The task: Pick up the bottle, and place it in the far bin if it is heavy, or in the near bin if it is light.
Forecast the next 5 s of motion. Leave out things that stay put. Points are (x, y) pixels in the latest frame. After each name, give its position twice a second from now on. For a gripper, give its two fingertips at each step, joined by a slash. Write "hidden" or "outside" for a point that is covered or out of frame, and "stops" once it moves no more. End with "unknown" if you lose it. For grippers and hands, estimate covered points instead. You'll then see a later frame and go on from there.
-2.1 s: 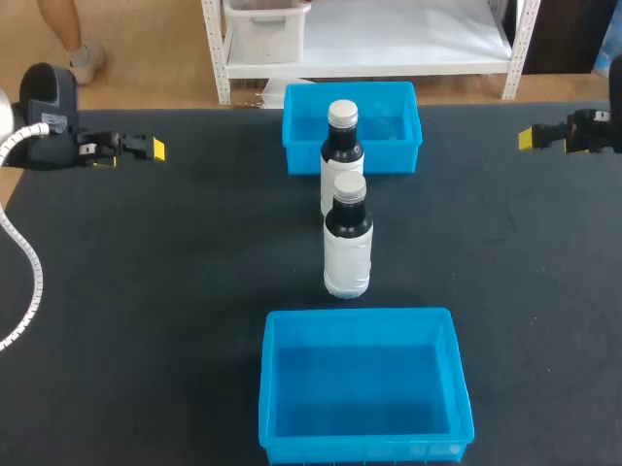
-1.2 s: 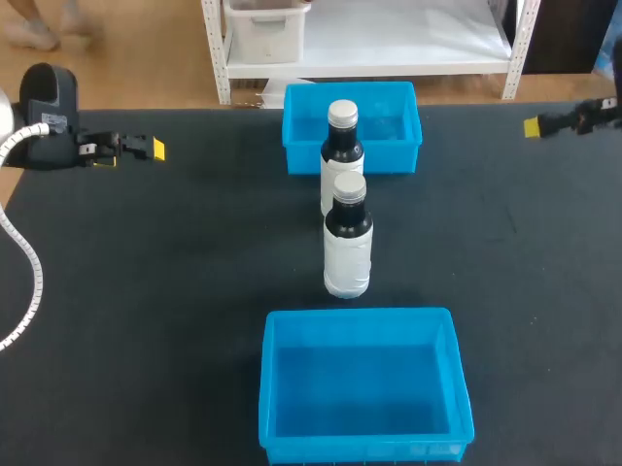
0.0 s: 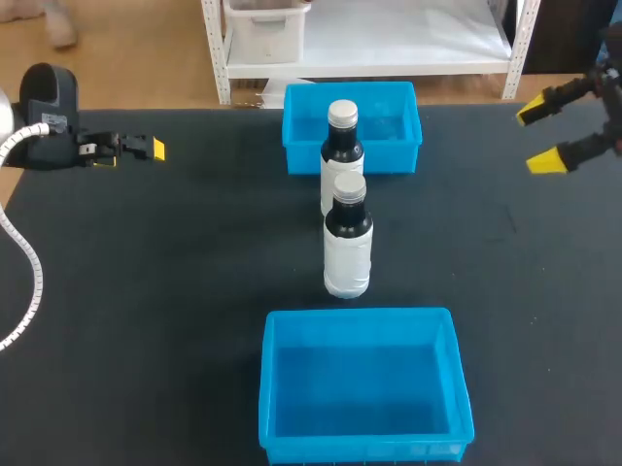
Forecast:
dark bottle with white label: (348, 239) (348, 239) (348, 239) (348, 239) (348, 239) (348, 238) (348, 237) (357, 229) (395, 207) (452, 178) (495, 150)
robot's right gripper: (527, 166)/(518, 123) (448, 203)/(442, 158) (400, 222)/(393, 179) (367, 232)/(363, 190) (346, 233)/(342, 192) (339, 229)/(336, 189) (339, 221)/(338, 193) (343, 214)/(342, 195) (382, 186)/(383, 167) (452, 156)/(454, 137) (492, 140)/(492, 118)

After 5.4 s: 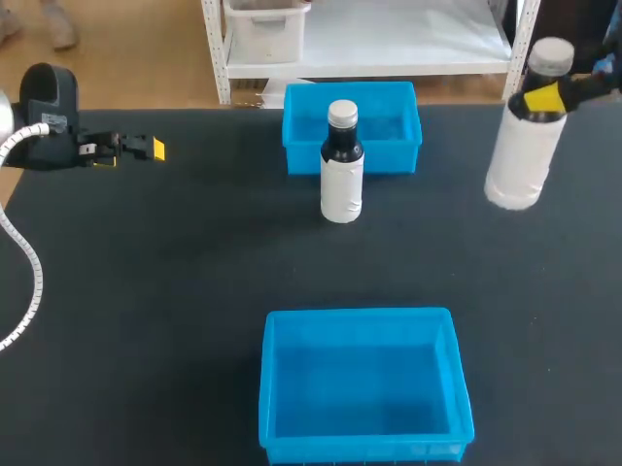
dark bottle with white label: (530, 127) (487, 85) (442, 52) (386, 54) (351, 64) (329, 72) (318, 88) (316, 96) (315, 101) stops
robot's right gripper: (527, 102)/(528, 81) (497, 40)/(501, 22) (436, 17)/(440, 1) (377, 23)/(380, 7) (341, 37)/(343, 22) (317, 49)/(321, 33) (308, 70)/(313, 55) (304, 80)/(310, 66) (303, 89)/(314, 65) (367, 78)/(376, 54) (427, 88)/(421, 64)

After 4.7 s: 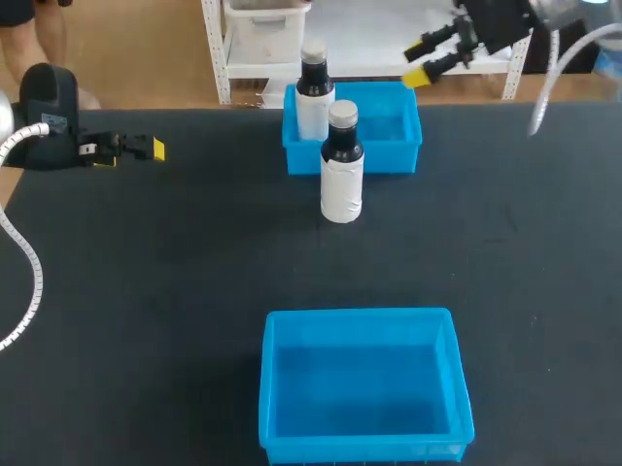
dark bottle with white label: (342, 165) (342, 165) (342, 165) (342, 165) (342, 165) (342, 165) (345, 165) (347, 164) (384, 156) (445, 142) (514, 132)
robot's right gripper: (404, 83)/(405, 59) (418, 108)/(408, 83) (383, 137)/(373, 110) (355, 149)/(350, 118) (339, 157)/(339, 124) (335, 158)/(336, 125) (331, 155)/(332, 125) (334, 144)/(334, 129) (362, 130)/(363, 115) (438, 113)/(440, 100) (510, 101)/(511, 85)

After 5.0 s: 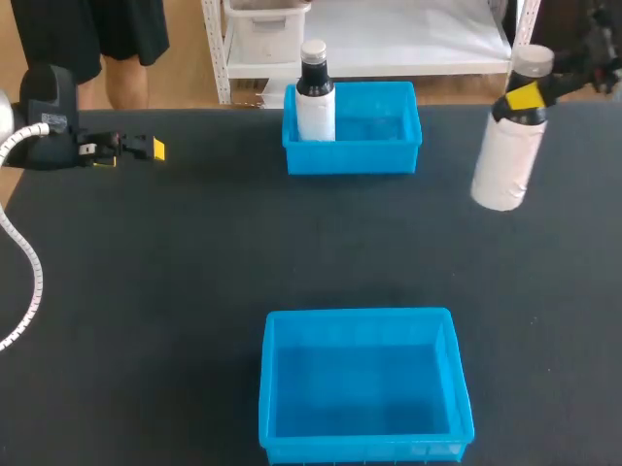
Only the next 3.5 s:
dark bottle with white label: (514, 132) (480, 166) (416, 228) (354, 302) (332, 349) (324, 363) (324, 369) (324, 373)
robot's right gripper: (510, 101)/(511, 85) (497, 125)/(494, 103) (401, 213)/(396, 184) (339, 292)/(330, 261) (322, 335)/(311, 304) (311, 348)/(299, 319) (316, 359)/(302, 318) (370, 352)/(341, 294)

